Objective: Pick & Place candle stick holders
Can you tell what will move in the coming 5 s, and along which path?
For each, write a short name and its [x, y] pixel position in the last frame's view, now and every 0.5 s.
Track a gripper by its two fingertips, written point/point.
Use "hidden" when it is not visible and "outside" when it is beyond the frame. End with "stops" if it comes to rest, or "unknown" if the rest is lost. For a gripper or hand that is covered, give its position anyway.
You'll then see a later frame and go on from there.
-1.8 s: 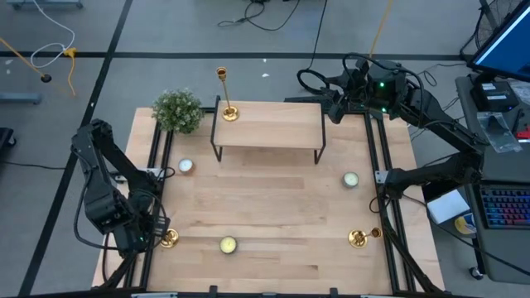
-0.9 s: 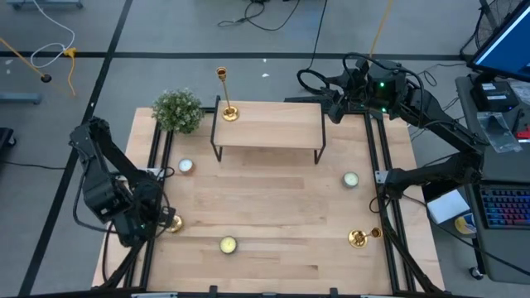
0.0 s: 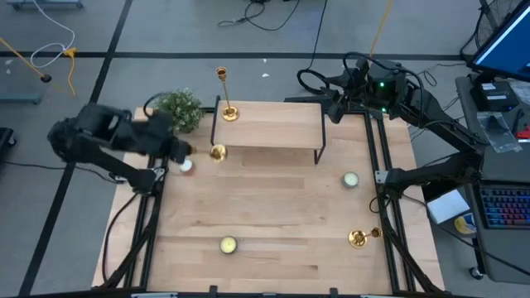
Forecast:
gold candlestick holder: [205, 151] [225, 123] [228, 111] [231, 110] [231, 109] [232, 112] [230, 121] [230, 125] [230, 128] [233, 133] [236, 138]
robot's left gripper: [191, 148]/[191, 148] [212, 116]/[212, 116] [218, 102]/[218, 102] [222, 102]/[222, 102] [221, 100]/[221, 100] [223, 104]/[223, 104] [220, 112]/[220, 112] [218, 114]/[218, 114] [218, 119]/[218, 120] [220, 124]/[220, 124] [224, 128]/[224, 128]
robot's right gripper: [319, 87]/[323, 81] [320, 88]/[323, 81] [320, 89]/[324, 83] [320, 90]/[324, 83] [321, 91]/[324, 84] [322, 95]/[326, 88] [311, 103]/[313, 96] [270, 122]/[269, 114] [246, 131]/[245, 117] [233, 133]/[233, 117] [231, 136]/[231, 119]

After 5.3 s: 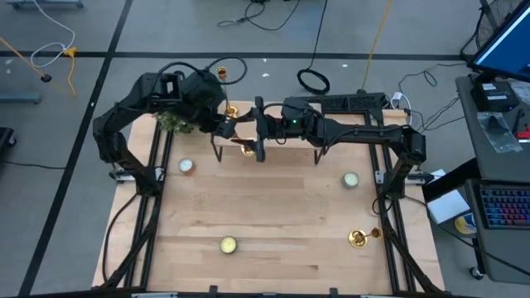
robot's left gripper: [230, 132]/[231, 132] [233, 134]/[233, 134] [233, 134]/[233, 134] [233, 131]/[234, 131] [230, 128]/[231, 128] [227, 126]/[230, 128] [220, 126]/[228, 132] [215, 113]/[223, 124] [229, 114]/[237, 125] [233, 114]/[241, 125] [227, 120]/[234, 132]
robot's right gripper: [230, 139]/[230, 122] [231, 140]/[231, 126] [231, 136]/[231, 130] [230, 135]/[230, 129] [230, 134]/[230, 127] [230, 136]/[230, 129] [231, 130]/[231, 124] [233, 116]/[233, 111] [233, 120]/[232, 115] stops

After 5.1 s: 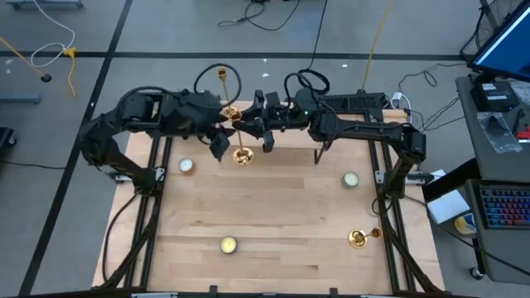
robot's left gripper: [230, 119]/[238, 131] [233, 116]/[241, 127] [233, 117]/[240, 129] [230, 117]/[237, 129] [226, 117]/[233, 129] [228, 123]/[234, 135] [228, 130]/[233, 142] [230, 133]/[235, 145] [236, 134]/[242, 145] [242, 134]/[243, 138] [241, 133]/[241, 134]
robot's right gripper: [232, 123]/[231, 118] [232, 125]/[231, 120] [231, 127]/[230, 122] [231, 127]/[230, 122] [232, 129]/[231, 123] [232, 130]/[230, 124] [232, 129]/[230, 123] [231, 131]/[230, 125] stops

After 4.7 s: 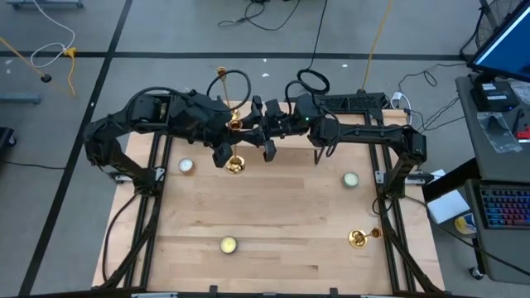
gold candlestick holder: [235, 148] [232, 140] [227, 131] [222, 121] [222, 121] [221, 117] [221, 117] [223, 118] stops
robot's left gripper: [242, 136]/[242, 137] [238, 128]/[239, 129] [230, 109]/[231, 110] [230, 107]/[231, 107] [230, 109]/[231, 109] [225, 105]/[226, 105] [225, 103]/[226, 103] [227, 106]/[227, 107] [227, 106]/[228, 107] stops
robot's right gripper: [231, 135]/[229, 130] [232, 130]/[230, 120] [248, 125]/[248, 110] [278, 120]/[278, 106] [286, 115]/[287, 101] [290, 111]/[291, 97] stops

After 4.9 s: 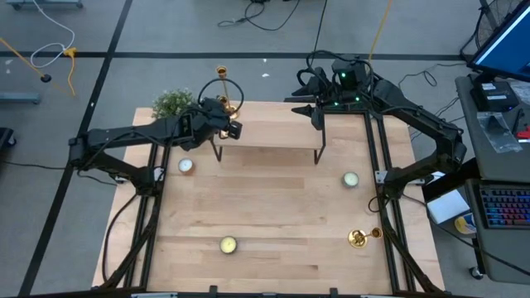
robot's left gripper: [226, 109]/[230, 111] [222, 109]/[226, 111] [225, 116]/[229, 118] [228, 148]/[231, 151] [229, 167]/[231, 170] [231, 170]/[233, 174] [230, 177]/[232, 181] [232, 179]/[235, 183] [238, 196]/[238, 201] [231, 193]/[231, 197] [221, 189]/[221, 193]
robot's right gripper: [291, 109]/[292, 95] [290, 108]/[292, 95] [290, 109]/[292, 95] [306, 129]/[307, 116] [332, 152]/[332, 139] [356, 174]/[357, 164] [371, 189]/[373, 181] [373, 192]/[377, 184] [366, 197]/[366, 186] [367, 220]/[369, 207] [375, 228]/[380, 215]

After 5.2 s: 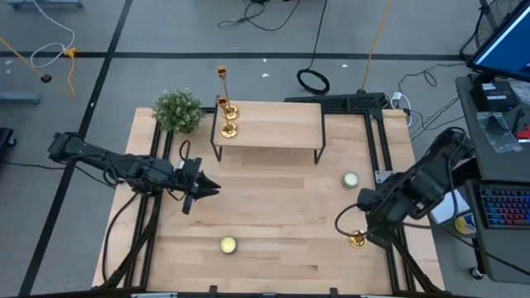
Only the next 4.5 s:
gold candlestick holder: [364, 238] [364, 238] [364, 238] [364, 238] [364, 238] [364, 238] [364, 237] [364, 233] [352, 212] [325, 209]
robot's right gripper: [372, 233]/[378, 219] [379, 240]/[385, 226] [380, 236]/[387, 222] [378, 234]/[385, 221] [378, 233]/[385, 220] [379, 231]/[386, 218] [379, 228]/[384, 220] [377, 223]/[377, 222] [360, 213]/[360, 213] [336, 206]/[337, 206]

